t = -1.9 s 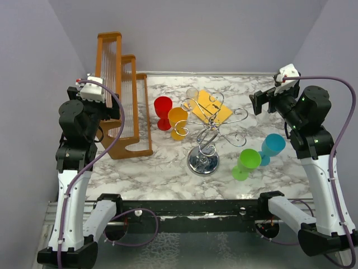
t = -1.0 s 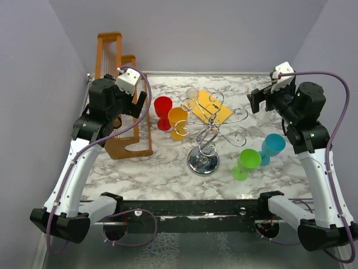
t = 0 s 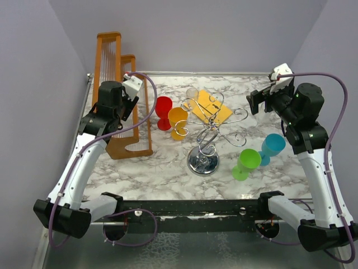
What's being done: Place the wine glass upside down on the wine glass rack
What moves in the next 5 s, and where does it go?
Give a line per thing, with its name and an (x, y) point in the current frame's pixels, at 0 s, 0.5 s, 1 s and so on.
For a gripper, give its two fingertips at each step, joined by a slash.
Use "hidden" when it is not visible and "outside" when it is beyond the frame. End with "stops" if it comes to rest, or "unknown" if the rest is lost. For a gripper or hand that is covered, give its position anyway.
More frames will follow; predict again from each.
wooden tiered shelf: (121, 103) (118, 101) (114, 99) (107, 96) stops
robot's left gripper: (112, 100)/(124, 107) (112, 99)/(119, 104) (108, 96)/(113, 101) (97, 94)/(101, 101) (100, 95)/(106, 103) (110, 86)/(125, 99) (127, 77)/(146, 90) (143, 85)/(159, 96) stops
robot's right gripper: (247, 96)/(270, 84) (246, 97)/(269, 85) (246, 97)/(269, 85) (246, 97)/(269, 85) (245, 97)/(267, 85) (244, 98)/(267, 86) (255, 104)/(278, 93) (257, 115)/(279, 104) (276, 132)/(298, 126) (277, 140)/(289, 137) (278, 141)/(284, 139)

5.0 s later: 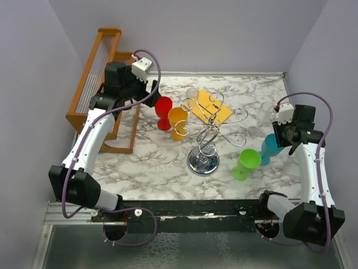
blue wine glass: (271, 149) (282, 141) (298, 85) (250, 62) (216, 56) (210, 57) (206, 58) (195, 57) (170, 51) (153, 65) (163, 103)
robot's left gripper: (145, 86)/(162, 96) (146, 87)/(162, 97) (141, 78)/(159, 88) (147, 61)/(166, 71) (168, 57)/(183, 63) (179, 62)/(185, 64) (182, 65)/(185, 66) (182, 66)/(183, 66) (146, 56)/(146, 56) (124, 56)/(125, 57) (146, 85)/(146, 85)
robot's right gripper: (278, 141)/(284, 140) (289, 136)/(290, 136) (318, 78)/(319, 77) (265, 51)/(267, 51) (228, 46)/(229, 45) (225, 47)/(225, 46) (226, 49)/(227, 48) (224, 53)/(225, 52) (226, 62)/(240, 49) (232, 78)/(251, 62) (234, 86)/(253, 70)

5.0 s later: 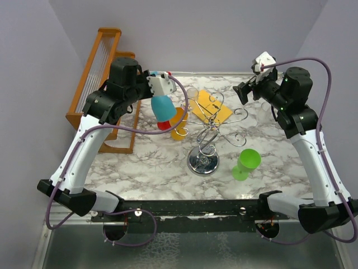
blue wine glass: (162, 103) (171, 116) (179, 126) (185, 128) (185, 124) (185, 120) (183, 122) (184, 125) (185, 126) (186, 125) (187, 120)
robot's left gripper: (145, 82)/(145, 82) (161, 93)/(161, 94) (175, 100)/(175, 100) (184, 102)/(184, 103) (189, 100)/(189, 100) (185, 96)/(185, 97) (182, 98)/(182, 99) (182, 101)/(182, 101) (183, 103)/(183, 103) (183, 105)/(182, 106) (183, 109)/(182, 114)
robot's right gripper: (234, 86)/(253, 70) (234, 88)/(254, 71) (234, 88)/(253, 72) (234, 89)/(253, 72) (234, 89)/(253, 73) (234, 90)/(253, 73) (234, 90)/(253, 73) (233, 91)/(252, 74) (229, 93)/(247, 76) stops

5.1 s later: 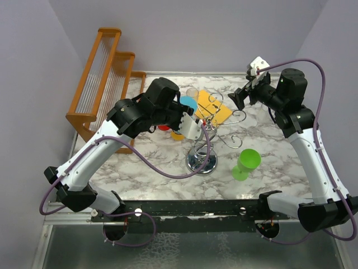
red wine glass: (163, 112) (163, 112) (163, 112) (163, 112) (163, 112) (163, 112) (163, 112) (163, 111) (159, 104) (159, 104) (158, 101)
robot's left gripper: (184, 109)/(182, 116) (182, 106)/(180, 117) (182, 90)/(183, 107) (139, 62)/(156, 75) (138, 81)/(153, 86) (149, 90)/(160, 95) (153, 100)/(161, 105) (158, 102)/(161, 103) (157, 93)/(158, 93) (156, 94)/(158, 94) (155, 96)/(156, 97)
robot's right gripper: (228, 94)/(246, 77) (233, 93)/(252, 77) (243, 96)/(263, 81) (246, 96)/(267, 82) (246, 92)/(267, 78) (244, 92)/(264, 79) (244, 92)/(264, 79) (245, 92)/(266, 79) stops

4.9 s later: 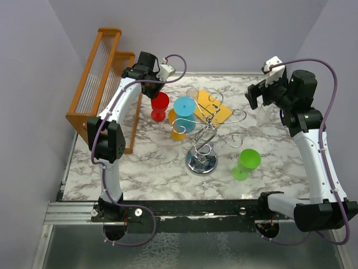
red wine glass: (159, 105) (156, 90) (160, 45) (196, 48) (209, 57) (219, 58) (228, 59) (237, 59) (245, 82) (245, 100) (240, 106)
robot's left gripper: (156, 96)/(157, 97) (151, 82)/(151, 82) (148, 36)/(148, 36) (178, 39)/(178, 39) (191, 48)/(191, 48) (193, 50)/(194, 50) (187, 55)/(197, 63) (169, 59)/(186, 74) (162, 59)/(180, 75) (153, 58)/(172, 73) (148, 60)/(167, 74)
robot's right gripper: (246, 94)/(266, 81) (246, 94)/(267, 81) (240, 74)/(260, 62) (230, 63)/(244, 54) (229, 68)/(238, 64) (232, 64)/(233, 64) (242, 61)/(242, 61) (266, 56)/(267, 55) (271, 65)/(272, 64) (260, 80)/(260, 78) (250, 83)/(250, 82)

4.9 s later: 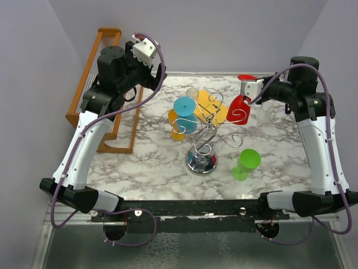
red wine glass: (241, 104) (237, 113) (233, 122) (231, 128) (234, 130) (236, 131) (237, 132) (237, 131) (239, 130) (240, 128) (240, 127)
robot's left gripper: (148, 60)/(167, 74) (146, 58)/(165, 73) (146, 59)/(165, 74) (146, 60)/(165, 75) (147, 61)/(166, 76) (148, 62)/(167, 77) (149, 62)/(167, 77) (151, 65)/(168, 80) stops
robot's right gripper: (252, 82)/(252, 80) (242, 93)/(242, 92) (238, 100)/(237, 99) (236, 105)/(236, 103) (243, 108)/(243, 107) (246, 106)/(246, 105) (247, 106)/(247, 105) (249, 107)/(249, 105) (250, 106)/(250, 104) (252, 104)/(252, 103) (245, 104)/(245, 102)

